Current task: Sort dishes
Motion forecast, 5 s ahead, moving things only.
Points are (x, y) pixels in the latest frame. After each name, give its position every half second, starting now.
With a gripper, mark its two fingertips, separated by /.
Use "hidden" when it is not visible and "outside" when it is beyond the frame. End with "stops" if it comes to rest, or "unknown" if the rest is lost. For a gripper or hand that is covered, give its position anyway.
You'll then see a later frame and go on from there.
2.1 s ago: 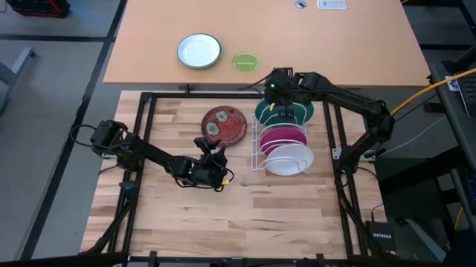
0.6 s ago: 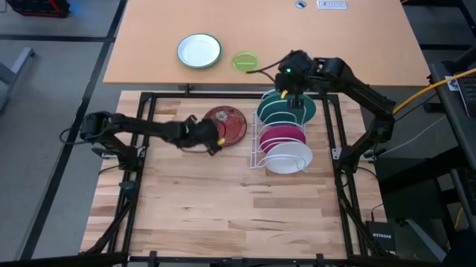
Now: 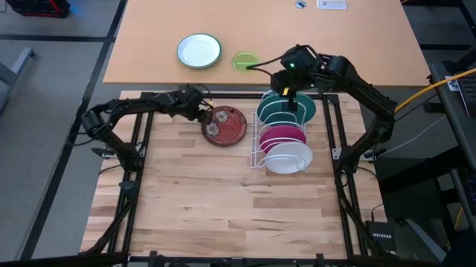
red floral plate: (224, 126) (226, 127) (229, 129) (231, 133) (224, 145) (221, 158) (221, 167) (221, 168) (222, 170) (223, 168) (224, 163)
robot's left gripper: (200, 116)/(205, 119) (204, 123)/(209, 125) (209, 125)/(211, 126) (214, 127)/(215, 127) (207, 135)/(208, 136) (208, 143)/(208, 143) (211, 149)/(211, 149) (211, 148)/(211, 149) (212, 151)/(212, 151) (214, 151)/(214, 151) (212, 146)/(212, 146)
robot's right gripper: (273, 90)/(273, 84) (266, 107)/(265, 102) (265, 116)/(263, 111) (259, 122)/(258, 117) (244, 129)/(243, 124) (240, 138)/(239, 134) (239, 144)/(238, 139) (239, 148)/(238, 142) (235, 156)/(234, 147) (234, 156)/(234, 147) (230, 160)/(229, 152)

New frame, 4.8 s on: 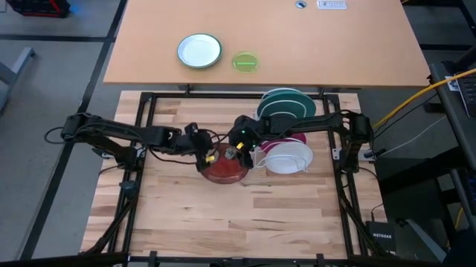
red floral plate: (224, 163) (224, 163) (224, 160) (223, 145) (236, 126) (257, 109) (269, 111) (281, 113) (281, 120) stops
robot's left gripper: (212, 146)/(212, 147) (213, 146)/(213, 146) (212, 146)/(212, 148) (204, 133)/(206, 141) (184, 124)/(187, 132) (187, 133)/(190, 140) stops
robot's right gripper: (232, 159)/(232, 150) (230, 156)/(229, 154) (229, 155)/(229, 153) (225, 142)/(225, 140) (239, 116)/(239, 114) (266, 104)/(266, 102) (269, 102)/(269, 100) (280, 105)/(280, 103) (279, 115)/(279, 114) (281, 117)/(281, 113) (282, 116)/(282, 109)

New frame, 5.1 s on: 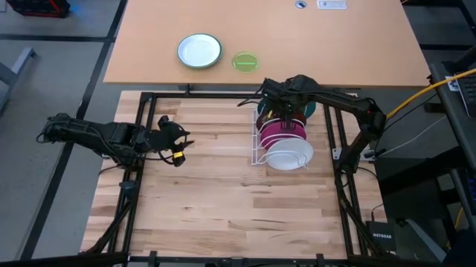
robot's left gripper: (190, 133)/(193, 140) (186, 125)/(188, 133) (176, 127)/(179, 135) (176, 132)/(178, 139) (171, 126)/(175, 132) stops
robot's right gripper: (284, 114)/(284, 108) (290, 102)/(291, 95) (293, 113)/(294, 105) (283, 145)/(285, 138) (296, 143)/(298, 137) (302, 162)/(301, 155) (302, 170)/(301, 163) stops

